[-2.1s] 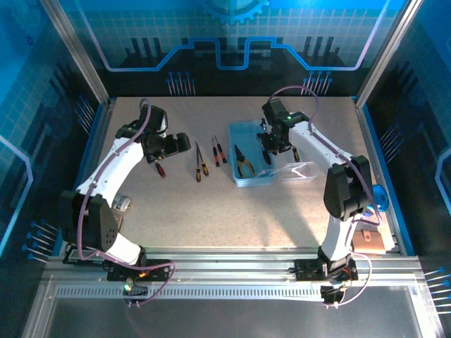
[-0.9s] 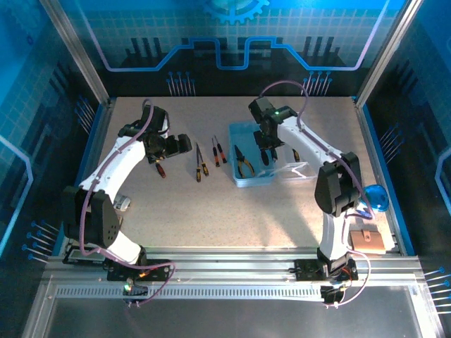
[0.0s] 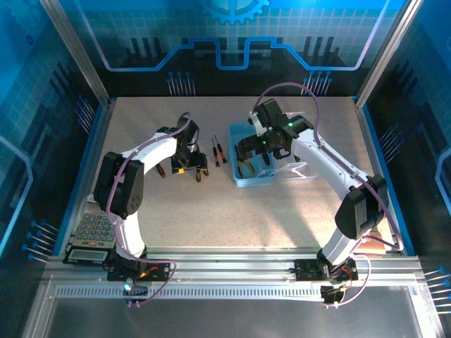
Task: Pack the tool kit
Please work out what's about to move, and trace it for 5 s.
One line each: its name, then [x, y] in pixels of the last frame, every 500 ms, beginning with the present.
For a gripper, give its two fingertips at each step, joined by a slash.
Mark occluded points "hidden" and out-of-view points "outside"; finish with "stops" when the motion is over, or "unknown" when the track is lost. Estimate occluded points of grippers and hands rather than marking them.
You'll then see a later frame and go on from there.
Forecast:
yellow and black screwdriver: [198, 165] [197, 166] [192, 166] [188, 163] [193, 148] [226, 130] [241, 133] [243, 134] [256, 133] [283, 133] [290, 136]
robot's left gripper: [184, 171]/[202, 169] [188, 174]/[200, 173] [188, 174]/[194, 174] [189, 173]/[190, 173] [189, 158]/[190, 158] [227, 143]/[228, 143] [241, 148]/[242, 148] [242, 150]/[243, 150] [237, 146]/[247, 147] [190, 139]/[212, 136] [179, 155]/[203, 152]
robot's right gripper: [245, 151]/[269, 143] [244, 152]/[268, 144] [246, 152]/[270, 144] [248, 151]/[272, 144] [249, 149]/[272, 143] [241, 133]/[259, 133] [242, 126]/[253, 128] [242, 129]/[243, 129] [248, 130]/[248, 130] [283, 127]/[283, 127] [288, 133]/[289, 133]

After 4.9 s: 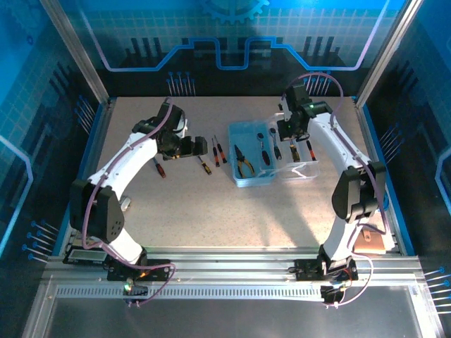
yellow and black screwdriver: [290, 136] [290, 137] [289, 140] [290, 147] stops
small red and black screwdriver: [215, 153] [215, 153] [215, 153] [215, 153] [215, 153] [215, 153] [215, 153] [212, 153] [209, 151] [215, 136] [228, 132]
robot's left gripper: [180, 155]/[203, 152] [180, 156]/[203, 153] [180, 157]/[203, 154] [180, 158]/[203, 154] [181, 158]/[204, 155] [194, 154]/[210, 153] [205, 154]/[217, 153] [207, 154]/[213, 154] [209, 153]/[210, 153] [211, 131]/[212, 130] [227, 130]/[228, 130]
robot's right gripper: [287, 134]/[287, 134] [286, 131]/[286, 131] [285, 135]/[286, 135] [284, 138]/[287, 138] [280, 138]/[294, 135] [273, 136]/[298, 130] [273, 143]/[297, 138] [272, 143]/[296, 138] [271, 142]/[295, 137] [259, 140]/[279, 137] [232, 142]/[243, 141]

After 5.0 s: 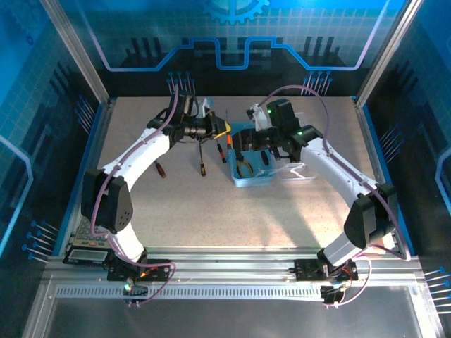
small red and black screwdriver: [228, 132] [231, 131] [239, 128] [278, 126] [291, 134] [304, 142] [305, 145] stops
robot's left gripper: [228, 130]/[228, 130] [231, 129]/[231, 129] [224, 134]/[234, 128] [178, 137]/[201, 131] [166, 148]/[191, 144] [163, 154]/[188, 151] [163, 155]/[188, 152] [163, 157]/[188, 154] [142, 167]/[165, 158] [140, 163]/[156, 156] [143, 161]/[152, 157]
robot's right gripper: [232, 143]/[243, 141] [226, 141]/[233, 140] [234, 141]/[236, 141] [284, 136]/[286, 136] [303, 146]/[305, 146] [305, 149]/[307, 148] [303, 150]/[308, 150] [285, 147]/[311, 141] [271, 150]/[295, 142] [268, 152]/[292, 143] [265, 153]/[288, 144]

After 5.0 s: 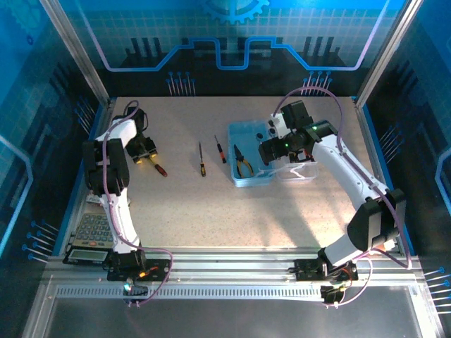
red-handled ratchet wrench: [155, 164] [161, 167] [183, 154] [215, 151] [227, 150] [228, 150] [248, 146] [268, 142] [270, 140] [269, 140] [270, 143]
robot's left gripper: [142, 161]/[152, 157] [154, 160]/[158, 158] [176, 145]/[180, 143] [218, 142]/[223, 140] [223, 139]/[227, 137] [223, 139]/[227, 137] [198, 138]/[220, 131] [176, 146]/[198, 139] stops
robot's right gripper: [265, 153]/[288, 144] [265, 153]/[288, 144] [261, 154]/[284, 145] [240, 156]/[257, 148] [226, 164]/[238, 159] [229, 163]/[232, 162] [243, 164]/[246, 163] [273, 157]/[277, 157] [273, 152]/[277, 151] [268, 153]/[272, 152] [269, 155]/[272, 154]

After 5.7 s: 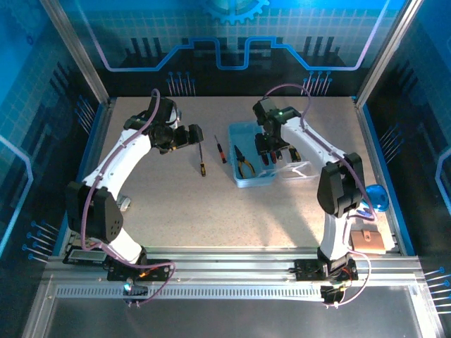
yellow and black screwdriver: [202, 161] [202, 161] [202, 161] [199, 161] [207, 150] [222, 131] [225, 126] [233, 125] [253, 127] [273, 129] [286, 137]
robot's left gripper: [176, 147]/[199, 140] [182, 162]/[204, 157] [193, 166]/[208, 165] [195, 168]/[200, 168] [204, 159]/[206, 159] [226, 137]/[227, 137] [227, 136]/[228, 135] [228, 136]/[229, 135] [219, 140]/[232, 132] [183, 143]/[205, 136] [175, 150]/[198, 144]
robot's right gripper: [263, 151]/[276, 148] [244, 148]/[268, 140] [244, 155]/[267, 147] [245, 156]/[268, 148] [241, 151]/[263, 146] [229, 145]/[242, 144] [226, 146]/[233, 146] [226, 144]/[230, 144] [231, 144]/[233, 144] [275, 146]/[277, 146] [289, 155]/[291, 154]

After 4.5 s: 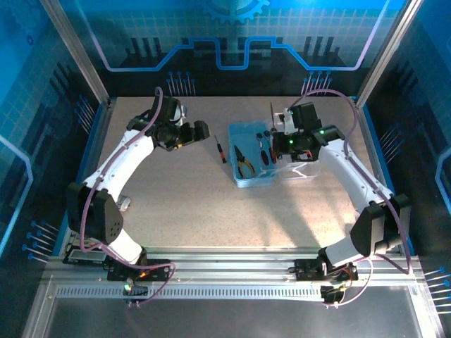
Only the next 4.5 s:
yellow and black screwdriver: [273, 129] [286, 137] [286, 141] [285, 144] stops
small red and black screwdriver: [221, 150] [221, 150] [221, 150] [221, 150] [221, 150] [221, 150] [215, 150] [208, 151] [210, 148] [229, 125]
robot's left gripper: [184, 143]/[206, 135] [175, 150]/[198, 144] [175, 150]/[199, 144] [176, 152]/[200, 147] [191, 151]/[213, 147] [203, 148]/[223, 145] [203, 152]/[219, 152] [207, 154]/[208, 154] [208, 153]/[208, 153] [232, 127]/[232, 127]
robot's right gripper: [275, 146]/[276, 146] [289, 155]/[291, 154] [290, 156]/[292, 156] [288, 152]/[296, 151] [277, 150]/[302, 145] [275, 153]/[300, 148] [275, 152]/[300, 147] [274, 152]/[298, 147] [263, 152]/[285, 146] [241, 145]/[254, 141]

